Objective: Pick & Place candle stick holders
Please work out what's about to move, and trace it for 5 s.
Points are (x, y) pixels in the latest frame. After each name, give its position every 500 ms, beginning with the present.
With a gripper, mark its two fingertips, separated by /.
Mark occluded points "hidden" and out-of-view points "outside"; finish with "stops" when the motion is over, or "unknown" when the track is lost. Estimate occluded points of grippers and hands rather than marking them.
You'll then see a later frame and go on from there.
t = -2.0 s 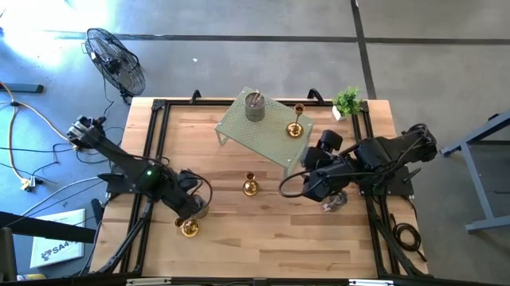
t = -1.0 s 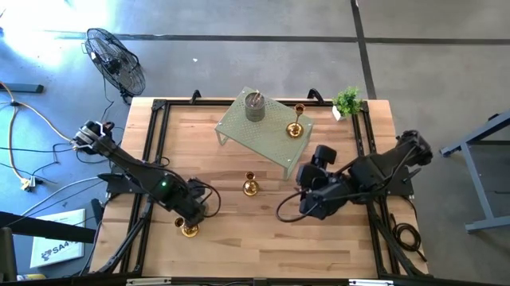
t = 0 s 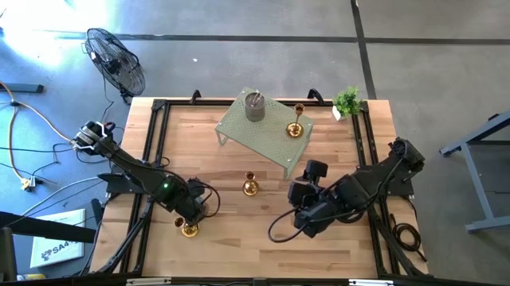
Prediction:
ribbed smoky glass cup: (199, 207) (199, 207) hidden hidden hidden hidden hidden hidden hidden (223, 124) (226, 106)
robot's left gripper: (187, 194)/(198, 212) (188, 196)/(199, 214) (190, 197)/(199, 216) (195, 194)/(204, 213) (195, 193)/(205, 211) (191, 197)/(201, 215) (192, 197)/(201, 214) (196, 180)/(206, 197) (210, 153)/(221, 172) (211, 109)/(224, 128) (218, 95)/(230, 111)
robot's right gripper: (291, 200)/(296, 180) (291, 204)/(295, 184) (291, 204)/(295, 184) (291, 205)/(295, 184) (293, 210)/(297, 190) (294, 211)/(297, 190) (293, 210)/(297, 189) (293, 209)/(297, 189) (293, 209)/(297, 188) (294, 215)/(301, 194) (294, 219)/(302, 199)

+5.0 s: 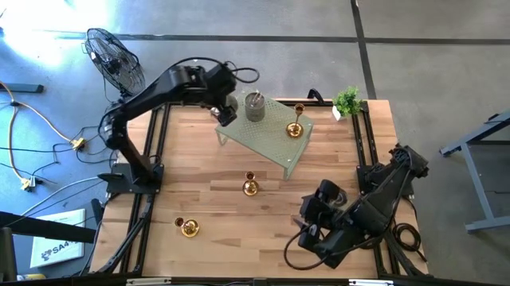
ribbed smoky glass cup: (226, 106) (231, 117) (233, 121) stops
robot's left gripper: (218, 95)/(230, 111) (228, 110)/(237, 126) (232, 111)/(240, 128) (233, 112)/(241, 128) (235, 110)/(242, 128) (236, 110)/(243, 128) (235, 108)/(243, 126) (235, 107)/(242, 124) (237, 111)/(243, 128) (234, 103)/(242, 121) (238, 109)/(245, 126)

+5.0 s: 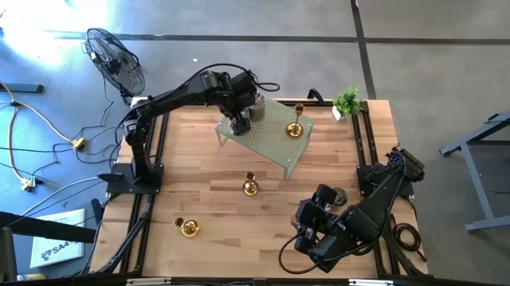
ribbed smoky glass cup: (235, 119) (235, 119) (237, 121) (237, 121) (238, 121) (239, 122) (241, 122) (244, 122) (247, 122) stops
robot's left gripper: (238, 109)/(245, 126) (235, 105)/(244, 123) (236, 105)/(244, 124) (237, 105)/(244, 124) (240, 107)/(247, 126) (242, 109)/(248, 128) (243, 109)/(251, 126) (243, 109)/(251, 126) (244, 108)/(252, 126) (250, 104)/(259, 121) (248, 106)/(257, 123)

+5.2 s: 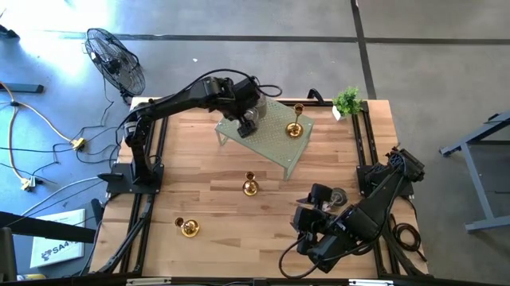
ribbed smoky glass cup: (249, 120) (247, 120) (246, 120) (254, 118) (261, 116) stops
robot's left gripper: (238, 109)/(249, 126) (229, 114)/(241, 129) (218, 129)/(237, 137) (240, 123)/(258, 128) (244, 129)/(261, 136) (218, 154)/(225, 178) (188, 190)/(188, 220) (185, 201)/(191, 226) (192, 210)/(195, 236) (184, 212)/(186, 237) (172, 206)/(176, 229)
robot's right gripper: (292, 222)/(297, 202) (291, 215)/(296, 195) (287, 204)/(291, 185) (287, 204)/(291, 184) (289, 215)/(293, 195) (290, 232)/(295, 210) (299, 236)/(306, 215) (297, 234)/(304, 213) (294, 244)/(301, 223) (291, 245)/(298, 224) (290, 242)/(296, 221)

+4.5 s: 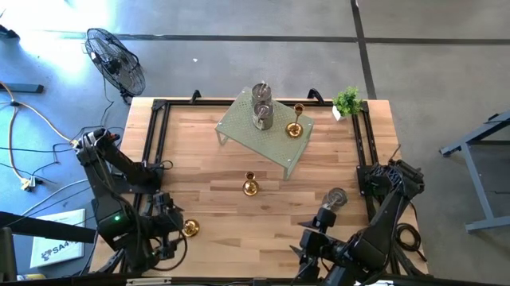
gold candlestick holder: (187, 227) (187, 227) (187, 227) (187, 227) (187, 227) (189, 227) (190, 226) (202, 224) (234, 213) (251, 214) (255, 214)
robot's left gripper: (184, 212)/(186, 237) (172, 206)/(176, 229) (177, 211)/(181, 235) (184, 208)/(187, 231) (182, 209)/(186, 231) (182, 212)/(186, 230) (184, 218)/(185, 225) (196, 219)/(196, 226) (229, 206)/(227, 214) (246, 207)/(244, 215) (249, 209)/(247, 216)
robot's right gripper: (291, 245)/(298, 224) (290, 242)/(296, 221) (289, 241)/(296, 220) (289, 241)/(296, 221) (289, 241)/(296, 221) (289, 241)/(296, 221) (289, 242)/(296, 221) (282, 234)/(290, 215) (258, 223)/(266, 206) (246, 225)/(252, 206) (245, 225)/(249, 210)

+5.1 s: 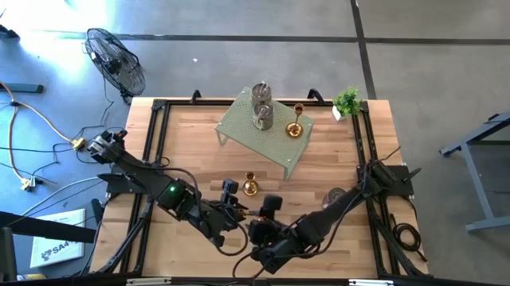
gold candlestick holder: (256, 214) (257, 216) (257, 217) (260, 219) (272, 225) (296, 227) (308, 216) (314, 164) (291, 142) (265, 126) (272, 135)
robot's left gripper: (249, 208)/(247, 216) (250, 210)/(247, 219) (249, 213)/(246, 222) (249, 210)/(246, 219) (247, 207)/(244, 216) (232, 201)/(231, 211) (210, 191)/(207, 201) stops
robot's right gripper: (246, 223)/(248, 212) (247, 216)/(248, 215) (249, 217)/(249, 216) (254, 219)/(254, 219) (267, 223)/(267, 223) (288, 224)/(288, 224) (302, 214)/(303, 213) (309, 158)/(309, 158) (297, 133)/(298, 132) (249, 113)/(249, 112) (270, 129)/(270, 128)

